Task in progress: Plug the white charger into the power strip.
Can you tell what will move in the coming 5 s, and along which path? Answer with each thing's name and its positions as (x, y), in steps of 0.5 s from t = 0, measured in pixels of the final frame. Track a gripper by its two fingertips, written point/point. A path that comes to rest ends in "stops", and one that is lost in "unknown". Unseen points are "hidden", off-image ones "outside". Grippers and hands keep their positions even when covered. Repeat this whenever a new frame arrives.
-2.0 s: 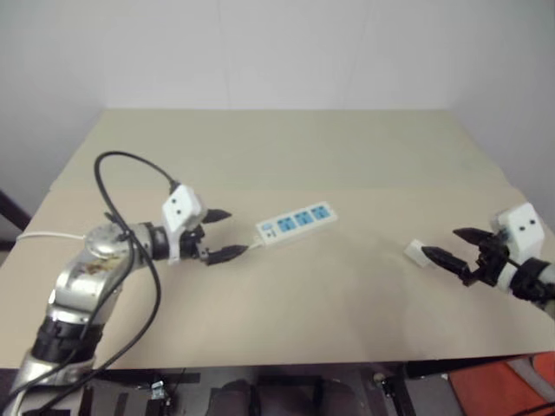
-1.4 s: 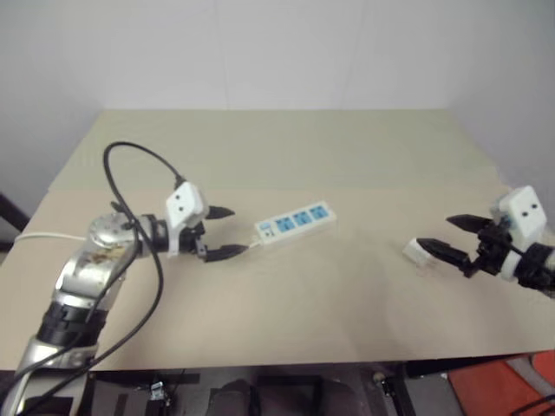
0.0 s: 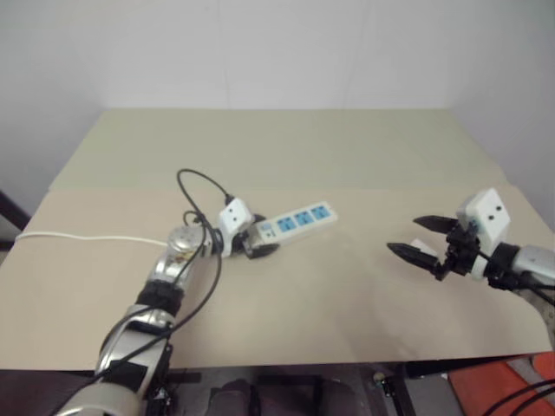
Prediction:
white power strip with blue sockets: (296, 224) (297, 222) (298, 223) (305, 235) (313, 246) (322, 255) stops
left gripper: (280, 245)/(267, 218) (284, 241)/(268, 216) (284, 243)/(270, 220) (288, 252)/(277, 227) (292, 261)/(284, 234) (298, 270)/(293, 239) stops
right gripper: (386, 244)/(412, 220) (388, 239)/(415, 214) (392, 236)/(420, 212) (402, 232)/(431, 208) (411, 229)/(441, 205) (420, 226)/(450, 205) (425, 220)/(453, 200) (417, 229)/(440, 209) (410, 241)/(428, 221) (404, 250)/(421, 233) (404, 251)/(418, 237)

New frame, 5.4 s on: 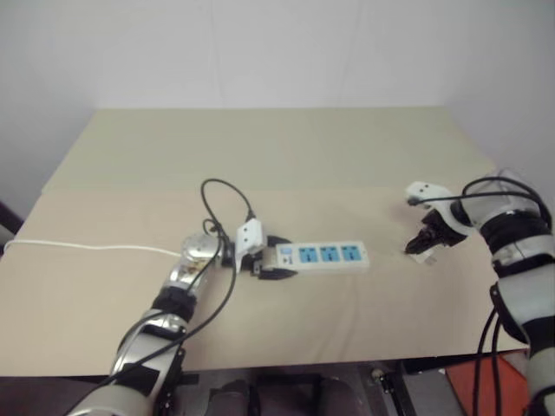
white power strip with blue sockets: (323, 257) (321, 257) (318, 259) (314, 260) (311, 262) (310, 264) (312, 266) stops
white charger: (420, 251) (401, 235) (354, 210) (310, 216) (293, 237) (291, 242) (296, 246) (296, 249) (300, 251) stops
left gripper: (298, 273)/(293, 243) (297, 272)/(292, 243) (293, 274)/(289, 243) (288, 274)/(284, 243) (285, 276)/(281, 245) (284, 277)/(280, 246) (285, 279)/(281, 248) stops
right gripper: (404, 252)/(415, 239) (390, 236)/(399, 226) (347, 211)/(357, 199) (303, 216)/(314, 205) (288, 240)/(297, 228) (286, 246)/(294, 233) (291, 251)/(299, 236) (291, 255)/(299, 239) (294, 257)/(302, 240) stops

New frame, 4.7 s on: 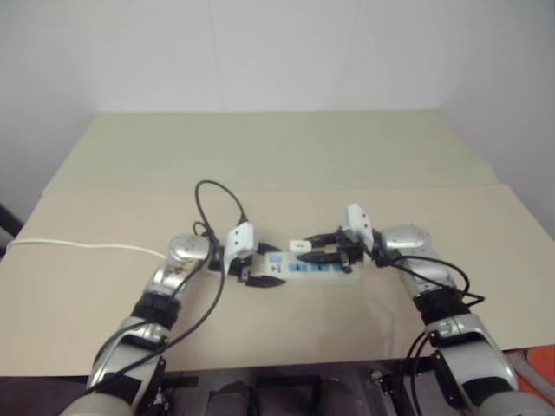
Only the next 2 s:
white power strip with blue sockets: (313, 269) (313, 269) (319, 266) (329, 262) (334, 259)
white charger: (301, 250) (301, 251) (307, 249) (317, 245) (323, 243)
left gripper: (286, 282)/(282, 250) (287, 282)/(282, 250) (293, 280)/(289, 248) (303, 275)/(298, 245) (310, 274)/(307, 242)
right gripper: (295, 257)/(303, 240) (295, 263)/(304, 242) (311, 263)/(317, 235) (333, 251)/(336, 220) (343, 231)/(355, 200)

